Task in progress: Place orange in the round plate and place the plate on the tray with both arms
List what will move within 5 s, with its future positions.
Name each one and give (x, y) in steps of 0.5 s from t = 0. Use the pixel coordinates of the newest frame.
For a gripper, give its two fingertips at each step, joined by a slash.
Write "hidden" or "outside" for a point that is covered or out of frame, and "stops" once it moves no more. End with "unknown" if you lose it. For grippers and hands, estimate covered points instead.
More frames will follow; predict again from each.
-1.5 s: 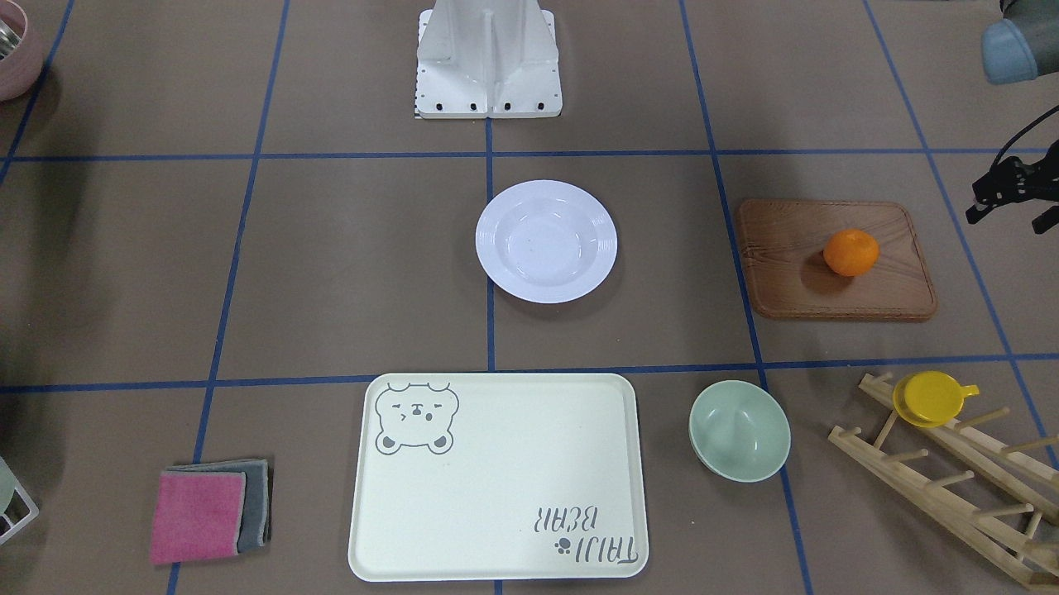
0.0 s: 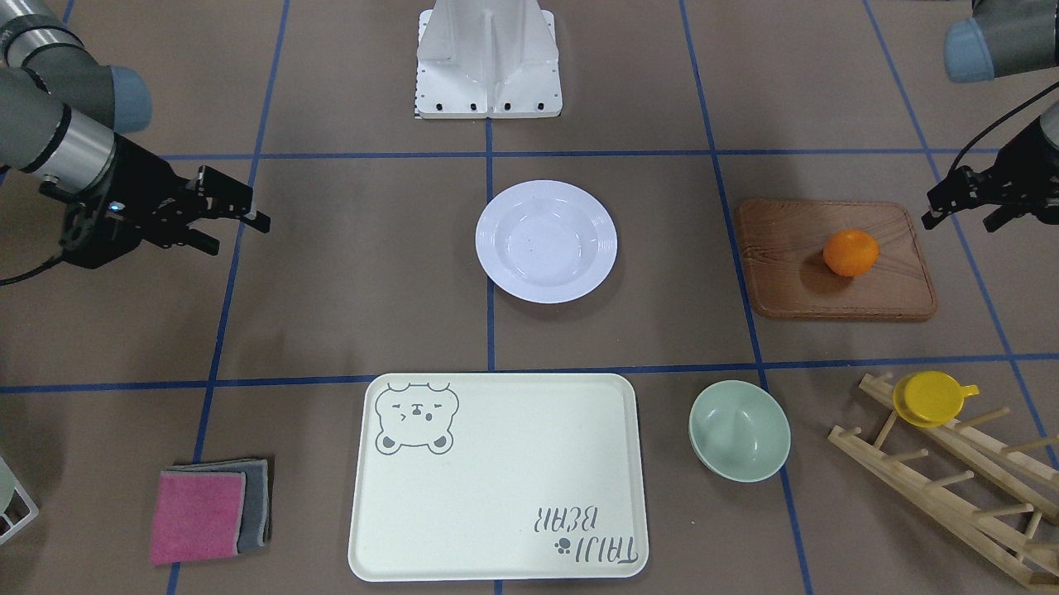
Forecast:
orange: (850, 253) (850, 253) (850, 253) (850, 253) (849, 254) (847, 254) (812, 251) (720, 241) (629, 231) (592, 219) (571, 225)
robot's left gripper: (986, 227)/(928, 224) (929, 232)/(875, 233) (891, 240)/(838, 243) (887, 251)/(836, 255) (880, 258)/(831, 261) (870, 258)/(828, 262) (852, 259)/(813, 263) (760, 265)/(721, 272) (652, 232)/(611, 239) (605, 212)/(564, 218) (594, 221)/(552, 225)
robot's right gripper: (269, 228)/(222, 250) (359, 211)/(321, 232) (389, 204)/(352, 226) (401, 199)/(365, 222) (404, 197)/(368, 220) (410, 197)/(374, 220) (441, 194)/(405, 218) (481, 204)/(445, 228) (483, 217)/(448, 239) (488, 215)/(453, 236) (496, 211)/(460, 232)

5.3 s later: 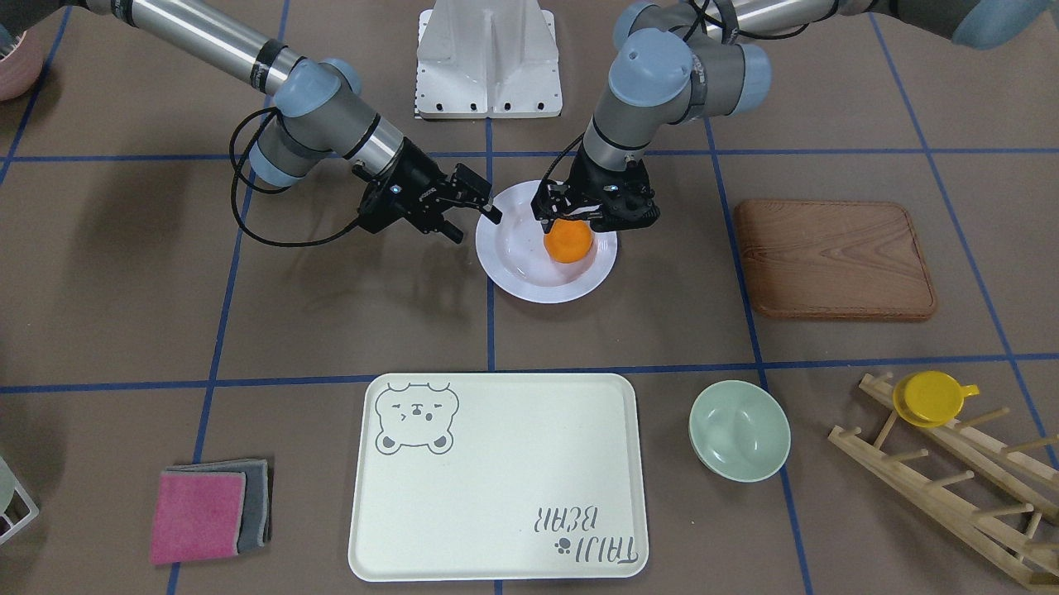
orange: (568, 240) (574, 238) (581, 236) (591, 237) (608, 242) (587, 323) (559, 416) (538, 464) (525, 464) (511, 463) (506, 463)
white round plate: (546, 241) (553, 241) (560, 241) (568, 241) (581, 240) (562, 311) (539, 395) (521, 441) (510, 446) (500, 452) (495, 455)
robot's left gripper: (602, 222)/(551, 228) (612, 229)/(559, 234) (619, 234)/(567, 239) (627, 239)/(574, 244) (661, 240)/(607, 242) (771, 247)/(713, 241) (835, 253)/(773, 244) (845, 255)/(784, 245) stops
robot's right gripper: (499, 221)/(463, 240) (510, 223)/(474, 242) (520, 228)/(491, 243) (526, 230)/(519, 233) (534, 228)/(532, 229) (530, 255)/(528, 256) (505, 351)/(504, 351) (469, 403)/(468, 403) (464, 410)/(463, 408) (472, 405)/(450, 398) (392, 348)/(327, 352)

